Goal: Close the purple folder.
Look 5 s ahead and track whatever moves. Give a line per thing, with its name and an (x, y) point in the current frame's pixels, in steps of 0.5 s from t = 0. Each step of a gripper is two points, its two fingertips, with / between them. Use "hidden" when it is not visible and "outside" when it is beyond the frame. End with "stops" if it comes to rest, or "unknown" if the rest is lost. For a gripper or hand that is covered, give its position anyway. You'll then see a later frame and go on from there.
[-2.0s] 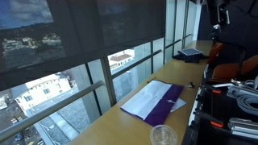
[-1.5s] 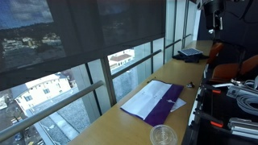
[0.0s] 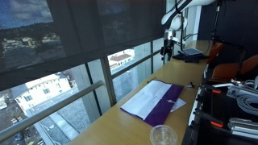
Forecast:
gripper: (169, 61)/(163, 61) (168, 69)/(163, 68) (172, 75)/(166, 74) (176, 79)/(170, 78) (178, 83)/(173, 82) (179, 79)/(175, 79) (182, 80)/(179, 80) (179, 83)/(177, 83) (175, 84)/(172, 84) (174, 84)/(171, 84) (173, 86)/(170, 85)

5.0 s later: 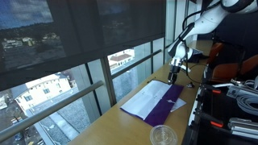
purple folder with white pages: (153, 101) (153, 101) (152, 101) (150, 102) (154, 97) (159, 88) (163, 86) (162, 88) (160, 92) (158, 88) (156, 84)
gripper: (173, 86)/(170, 85) (171, 87)/(169, 87) (168, 88)/(168, 88) (163, 83)/(163, 83) (163, 76)/(163, 76) (165, 68)/(165, 68) (169, 67)/(169, 68) (167, 68)/(167, 68) (162, 70)/(162, 71) (158, 65)/(158, 65) (158, 68)/(158, 68)

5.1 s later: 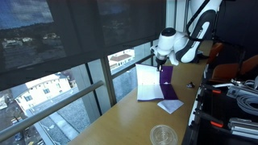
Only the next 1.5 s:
purple folder with white pages: (156, 83) (155, 90) (154, 93) (154, 94)
gripper: (158, 70)/(158, 70) (158, 76)/(158, 80) (156, 69)/(155, 78) (162, 52)/(158, 58)

